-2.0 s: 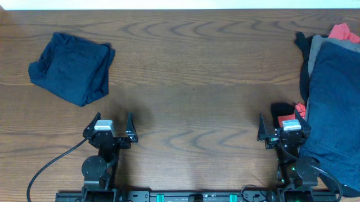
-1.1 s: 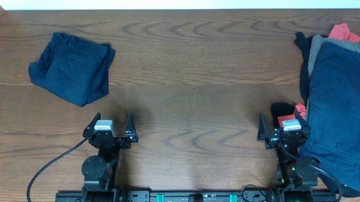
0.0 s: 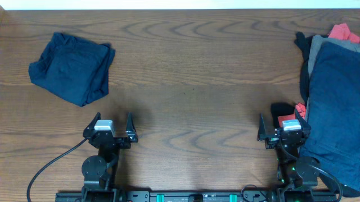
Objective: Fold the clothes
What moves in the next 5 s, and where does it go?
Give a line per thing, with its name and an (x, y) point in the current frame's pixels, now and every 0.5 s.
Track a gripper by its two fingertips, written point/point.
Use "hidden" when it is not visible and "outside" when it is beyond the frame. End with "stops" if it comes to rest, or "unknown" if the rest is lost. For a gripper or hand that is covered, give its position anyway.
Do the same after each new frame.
robot's left gripper: (101, 115)/(130, 114) (101, 115)/(130, 114) (105, 118)/(132, 115) (106, 117)/(133, 113) (104, 125)/(133, 118) (105, 121)/(133, 115) stops
robot's right gripper: (261, 114)/(294, 110) (261, 114)/(294, 110) (258, 116)/(288, 112) (264, 111)/(295, 111) (264, 103)/(295, 104) (296, 98)/(328, 106) (310, 108)/(335, 118) (310, 107)/(333, 117) (313, 106)/(331, 114) (309, 109)/(328, 117) (313, 111)/(322, 115)

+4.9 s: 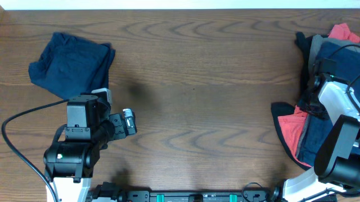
navy blue shorts: (339, 113) (339, 112) (339, 112) (339, 112) (321, 109) (302, 105) (284, 102) (277, 104) (271, 105) (265, 107) (265, 107)
robot's left gripper: (105, 121)/(133, 115) (105, 122)/(133, 115) (106, 121)/(134, 115) (105, 121)/(134, 115) (105, 121)/(134, 115) (105, 121)/(134, 115) (105, 118)/(134, 112) (112, 84)/(139, 79) (155, 96)/(175, 90) (185, 117)/(207, 113) (205, 119)/(206, 118)
robot's right gripper: (313, 111)/(322, 115) (318, 102)/(328, 106) (313, 102)/(325, 108) (316, 110)/(316, 110) (313, 73)/(313, 73) (220, 89)/(220, 89) (222, 101)/(223, 100) (219, 101)/(244, 90) (250, 95)/(284, 96) (266, 95)/(300, 101) (266, 96)/(301, 102)

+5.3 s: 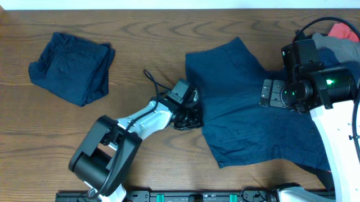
navy blue shorts: (265, 108) (213, 96) (209, 94) (209, 94) (208, 95) (199, 93) (178, 89) stops
robot's left gripper: (203, 125)/(203, 124) (139, 86)/(150, 81) (135, 125)/(158, 113) (140, 138)/(160, 124) (150, 133)/(150, 132) (123, 97)/(124, 97) (107, 108)/(131, 93) (143, 130)/(167, 122) (157, 139)/(181, 133) stops
robot's right gripper: (266, 96)/(301, 102) (266, 96)/(301, 101) (272, 92)/(306, 99) (274, 94)/(308, 101) (274, 94)/(308, 102) (274, 94)/(308, 102) (280, 92)/(309, 100) (283, 115)/(286, 117) (284, 135)/(287, 136) (317, 150)/(317, 150) (286, 115)/(296, 124)

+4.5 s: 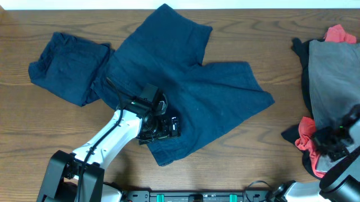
navy blue shorts: (178, 89) (178, 89) (178, 89) (178, 89) (178, 89) (178, 89) (178, 89) (188, 92) (201, 95) (214, 98) (214, 98)
robot's left gripper: (156, 140)/(180, 135) (156, 140)/(180, 135) (156, 140)/(180, 135) (155, 146)/(179, 139) (157, 140)/(181, 131) (144, 130)/(165, 117) (140, 132)/(162, 120) (139, 131)/(161, 118) (138, 137)/(160, 124) (149, 133)/(172, 123) (129, 104)/(152, 94)
robot's right gripper: (317, 150)/(317, 150) (286, 115)/(296, 124) (269, 108)/(281, 117) (267, 105)/(268, 105) (282, 122)/(282, 122) (285, 114)/(296, 124) (267, 110)/(279, 119) (257, 101)/(257, 101) (289, 109)/(289, 109) (299, 116)/(299, 116) (298, 118)/(298, 118)

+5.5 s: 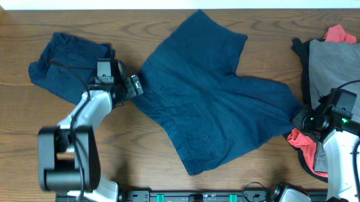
navy blue shorts: (214, 98) (214, 98) (213, 107) (216, 119) (224, 130) (224, 130) (223, 130) (222, 130) (221, 128) (217, 127) (201, 102)
robot's left gripper: (118, 95)/(140, 85) (139, 87)/(140, 87) (152, 69)/(152, 69) (196, 127)/(196, 128) (213, 166)/(213, 167) (211, 164)/(212, 165) (209, 161)/(209, 161) (204, 154)/(204, 155) (191, 139)/(191, 140) (180, 127)/(181, 127) (129, 73)/(130, 73)
robot's right gripper: (297, 120)/(297, 120) (295, 119)/(300, 123) (291, 99)/(303, 106) (251, 77)/(271, 84) (210, 82)/(226, 87) (207, 89)/(223, 95) (214, 89)/(229, 97) (210, 97)/(210, 97) (217, 81)/(217, 81) (221, 76)/(221, 76) (252, 31)/(252, 31)

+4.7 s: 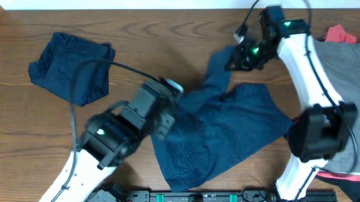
navy blue shorts: (215, 126) (192, 85) (206, 65) (187, 47) (128, 22) (149, 36) (192, 45) (178, 42) (163, 39) (150, 32) (139, 37)
robot's left gripper: (161, 108)/(162, 108) (118, 60)/(119, 60) (120, 38)/(121, 39) outside outside outside outside outside outside outside outside
robot's right gripper: (229, 64)/(229, 64) (266, 24)/(266, 24) (276, 9)/(276, 9) outside outside (247, 31)/(266, 31) (218, 59)/(235, 56) (216, 70)/(235, 65) (190, 63)/(209, 55) (157, 60)/(180, 52) (144, 55)/(168, 51)

